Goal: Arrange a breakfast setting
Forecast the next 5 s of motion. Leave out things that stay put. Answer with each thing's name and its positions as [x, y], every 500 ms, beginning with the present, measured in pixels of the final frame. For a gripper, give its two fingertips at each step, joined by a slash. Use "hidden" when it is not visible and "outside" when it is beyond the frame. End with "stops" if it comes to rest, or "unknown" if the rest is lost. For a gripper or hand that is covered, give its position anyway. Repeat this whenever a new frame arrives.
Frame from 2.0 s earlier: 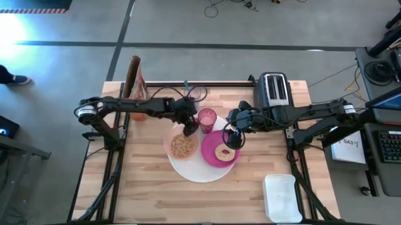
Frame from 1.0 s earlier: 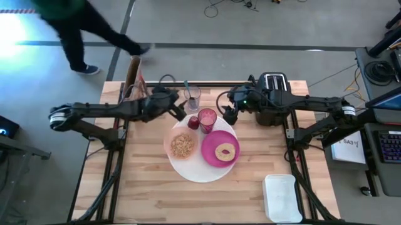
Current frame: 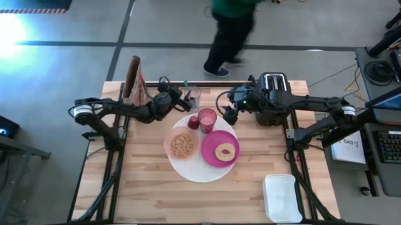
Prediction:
robot's left gripper: [183, 83]/[190, 90] [187, 83]/[191, 86] [187, 84]/[189, 85] [188, 84]/[189, 85] [190, 85]/[193, 88] [189, 83]/[192, 86] [185, 81]/[189, 84] [183, 76]/[187, 79] [184, 75]/[187, 78] [187, 73]/[190, 76] [188, 74]/[191, 77]

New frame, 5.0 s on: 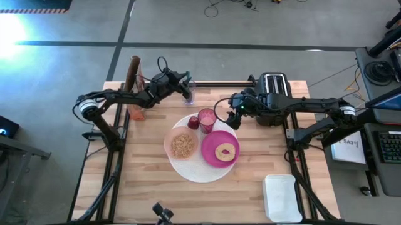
spoon with teal handle: [189, 88] [189, 88] [189, 88] [189, 88] [189, 88] [189, 88] [188, 88] [185, 86] [184, 83] [181, 76] [184, 82]
robot's left gripper: [188, 74]/[191, 77] [185, 77]/[188, 80] [185, 74]/[188, 77] [186, 73]/[188, 77] [186, 72]/[189, 76] [190, 71]/[193, 74] [190, 73]/[192, 76] [191, 75]/[191, 75] [191, 72]/[191, 72] [185, 65]/[185, 65] [183, 67]/[183, 67]
robot's right gripper: [226, 111]/[231, 103] [227, 111]/[231, 103] [227, 111]/[231, 103] [227, 111]/[231, 103] [226, 111]/[231, 103] [226, 111]/[231, 103] [227, 111]/[231, 103] [227, 111]/[231, 103] [227, 111]/[231, 103] [226, 111]/[232, 103] [215, 107]/[220, 99]

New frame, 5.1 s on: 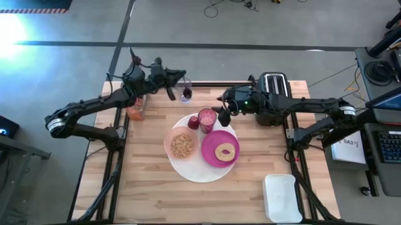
spoon with teal handle: [185, 85] [194, 109] [195, 128] [199, 127] [203, 127] stops
robot's left gripper: [185, 71]/[185, 71] [196, 98]/[196, 98] [197, 117]/[197, 117] [203, 119]/[203, 119] [205, 117]/[205, 117] [204, 117]/[204, 117] stops
robot's right gripper: [212, 106]/[217, 98] [209, 123]/[210, 113] [209, 131]/[210, 121] [205, 131]/[206, 120] [203, 132]/[203, 124] [203, 129]/[203, 128] [204, 130]/[204, 130] stops

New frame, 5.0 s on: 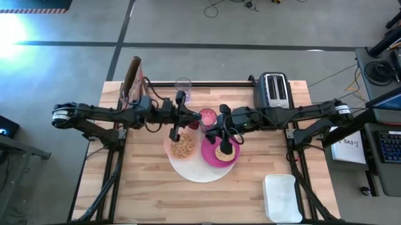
spoon with teal handle: [203, 126] [204, 112] [203, 106] [201, 100] [200, 96] [200, 96] [200, 96] [200, 96] [184, 108] [165, 113] [154, 119]
robot's left gripper: [202, 117]/[202, 117] [199, 106]/[199, 115] [197, 94]/[200, 101] [198, 90]/[202, 96] [201, 90]/[204, 95] [203, 95]/[204, 95] [203, 95]/[204, 95] [203, 93]/[203, 93] [193, 107]/[193, 107] [167, 132]/[167, 132] [149, 140]/[149, 140]
robot's right gripper: [206, 130]/[206, 130] [210, 118]/[210, 118] [210, 104]/[210, 104] [208, 99]/[208, 99] [206, 96]/[206, 96] [207, 96]/[207, 96] [207, 96]/[207, 96] [210, 102]/[213, 97] [225, 104]/[229, 98] [232, 106]/[236, 99] [243, 102]/[247, 97]

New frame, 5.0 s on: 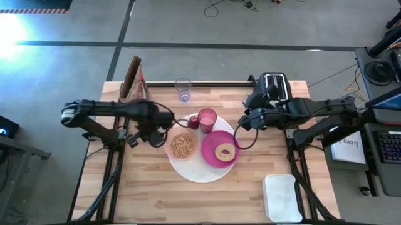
spoon with teal handle: [154, 119] [154, 123] [158, 129] [159, 131] [159, 134] [160, 135] [160, 135] [160, 136] [160, 140] stops
robot's left gripper: [149, 140]/[149, 140] [155, 129]/[155, 129] [158, 135]/[158, 135] [160, 138]/[160, 138] [160, 140]/[160, 140] [161, 140]/[161, 140] [161, 140]/[161, 140] [161, 140]/[161, 140] [158, 144]/[158, 144] [156, 142]/[156, 142] [159, 144]/[159, 144]
robot's right gripper: [243, 102]/[247, 97] [244, 107]/[248, 102] [249, 106]/[253, 101] [243, 127]/[244, 121] [250, 130]/[251, 124] [256, 128]/[257, 123] [257, 130]/[257, 125] [255, 126]/[257, 121] stops

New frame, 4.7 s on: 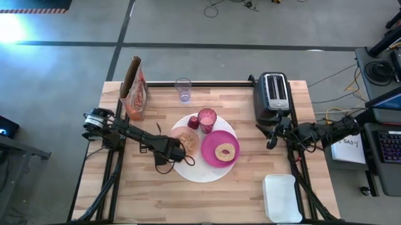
robot's left gripper: [159, 144]/[159, 144] [159, 142]/[159, 142] [160, 145]/[160, 145] [159, 147]/[159, 147] [161, 144]/[159, 145] [161, 147]/[160, 147] [175, 146]/[174, 147] [179, 142]/[179, 143] [183, 139]/[183, 141] [169, 135]/[169, 137] [158, 131]/[158, 133]

